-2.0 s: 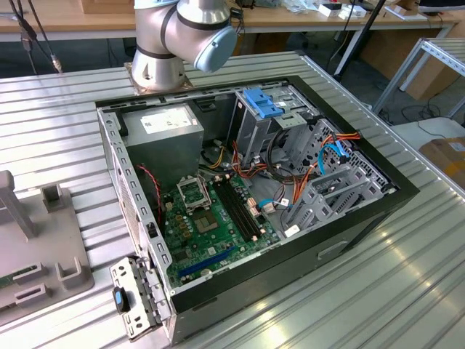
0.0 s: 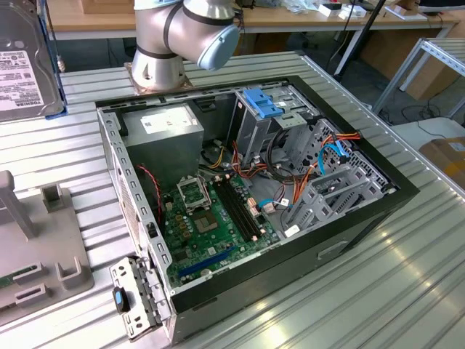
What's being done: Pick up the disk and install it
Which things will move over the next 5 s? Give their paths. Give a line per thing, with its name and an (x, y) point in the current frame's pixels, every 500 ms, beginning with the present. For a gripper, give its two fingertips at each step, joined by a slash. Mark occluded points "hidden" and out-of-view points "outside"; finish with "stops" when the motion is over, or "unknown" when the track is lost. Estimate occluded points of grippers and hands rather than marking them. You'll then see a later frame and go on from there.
hard disk in blue caddy: (13, 61) (22, 61) (31, 60) (40, 60) (52, 58) (70, 57) (86, 55) (100, 54) (131, 51) (149, 50) (155, 49)
gripper: outside outside outside outside (14, 19)/(17, 31) (37, 18)/(41, 30) (56, 17)/(61, 29) (76, 17)/(81, 28) (110, 15)/(116, 26) (129, 15)/(136, 25) (132, 15)/(139, 25)

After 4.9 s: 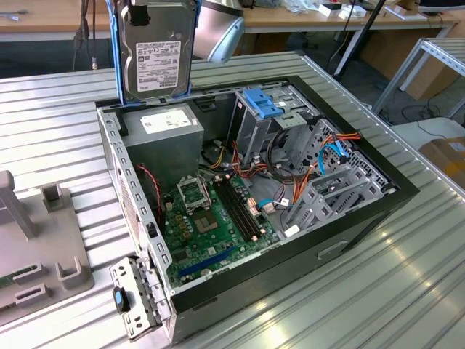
hard disk in blue caddy: (155, 49) (156, 50) (159, 55) (166, 66) (173, 75) (175, 77) (176, 79) (182, 87) (188, 95) (195, 104) (198, 110)
gripper: (132, 15)/(139, 25) (132, 15)/(139, 25) (135, 19)/(142, 30) (143, 30)/(150, 42) (150, 40)/(158, 52) (151, 42)/(159, 54) (153, 45)/(162, 57) (160, 55)/(169, 69) (162, 58)/(172, 72) (169, 69)/(180, 84) (175, 78)/(186, 94)

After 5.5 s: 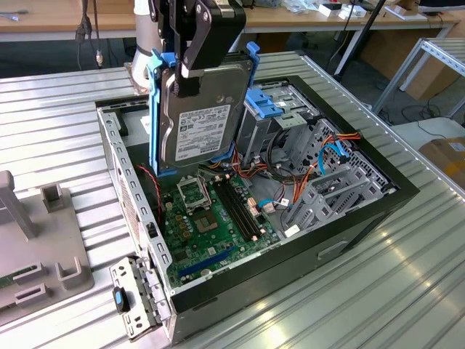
hard disk in blue caddy: (201, 114) (209, 117) (216, 119) (224, 122) (228, 124) (230, 127) (233, 129) (235, 132) (240, 134) (258, 134) (272, 134)
gripper: (176, 78)/(186, 94) (179, 78)/(190, 94) (189, 84)/(201, 100) (202, 87)/(214, 104) (203, 88)/(216, 104) (204, 88)/(216, 105) (205, 90)/(217, 106) (207, 93)/(220, 110) (217, 99)/(230, 116) (237, 97)/(250, 113) (255, 99)/(269, 116)

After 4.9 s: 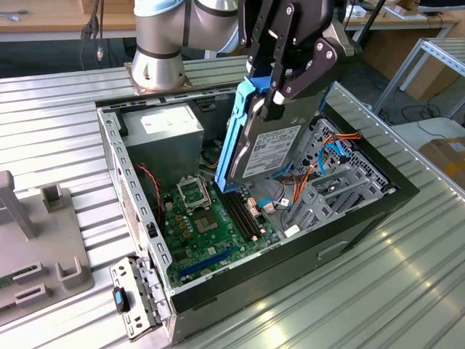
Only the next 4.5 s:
hard disk in blue caddy: (272, 134) (272, 134) (281, 132) (296, 128) (307, 130) (319, 132) (330, 134) (342, 136) (353, 135) (360, 134)
gripper: (255, 99)/(269, 116) (255, 99)/(269, 116) (262, 98)/(276, 115) (281, 94)/(296, 110) (308, 89)/(323, 104) (321, 90)/(336, 105) (334, 99)/(349, 114) (345, 105)/(361, 121) (358, 104)/(375, 119) (372, 101)/(389, 115)

